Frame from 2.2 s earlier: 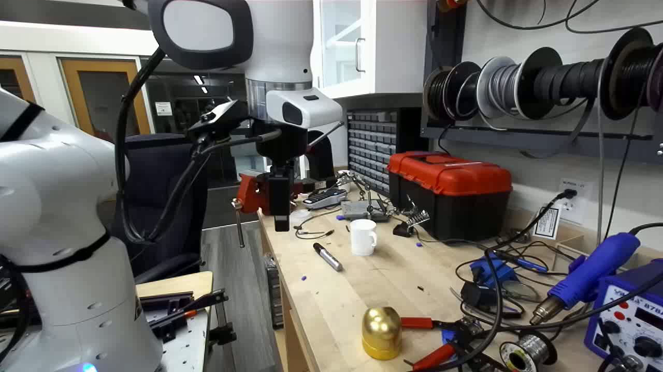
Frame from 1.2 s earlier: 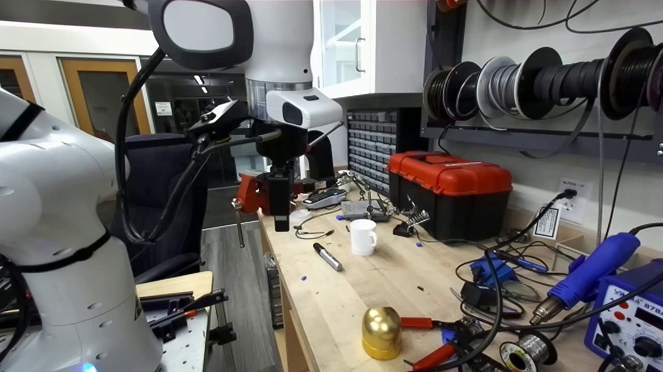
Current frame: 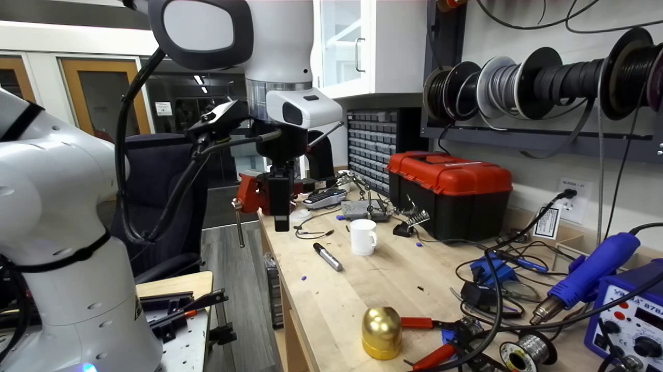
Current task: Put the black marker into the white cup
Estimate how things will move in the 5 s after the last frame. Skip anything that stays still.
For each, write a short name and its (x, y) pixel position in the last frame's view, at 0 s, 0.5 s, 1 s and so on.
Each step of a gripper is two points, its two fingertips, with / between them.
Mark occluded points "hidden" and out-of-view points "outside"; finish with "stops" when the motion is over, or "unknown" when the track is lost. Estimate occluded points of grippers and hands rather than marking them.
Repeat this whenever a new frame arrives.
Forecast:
gripper: (283, 229)/(286, 201) (283, 229)/(286, 201) (283, 229)/(286, 201) (283, 230)/(285, 202) (288, 240)/(277, 211) (301, 240)/(277, 214) (318, 238)/(284, 216) (331, 236)/(293, 219) (333, 229)/(295, 217) stops

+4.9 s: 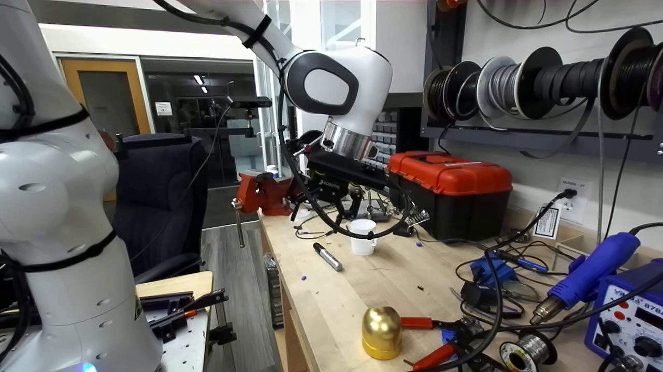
black and grey marker: (328, 257) (328, 257) (328, 257) (328, 257) (328, 257) (328, 257) (331, 256) (335, 255) (340, 253) (349, 246) (358, 240)
gripper: (333, 231)/(295, 220) (345, 224)/(309, 221) (348, 222)/(316, 225) (345, 231)/(313, 234) (340, 237)/(309, 241) (336, 248)/(306, 252) (338, 256)/(309, 263) (343, 255)/(328, 259) (345, 255)/(338, 257) (350, 255)/(343, 257) (363, 243)/(355, 246)

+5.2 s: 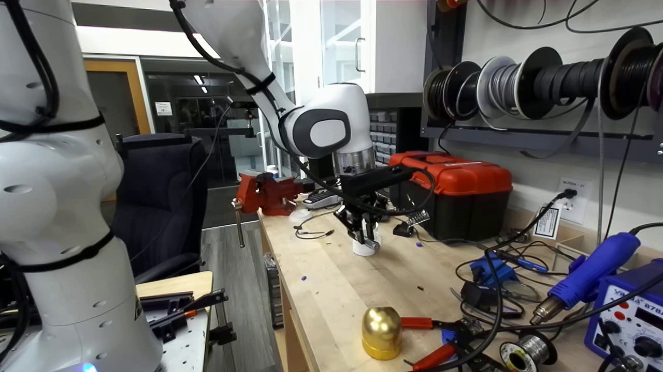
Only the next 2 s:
black and grey marker: (362, 238) (368, 224) (372, 212) (368, 217) (363, 222)
gripper: (369, 239)/(362, 242) (381, 227)/(374, 231) (386, 213)/(379, 217) (374, 220)/(369, 223) (371, 218)/(366, 222)

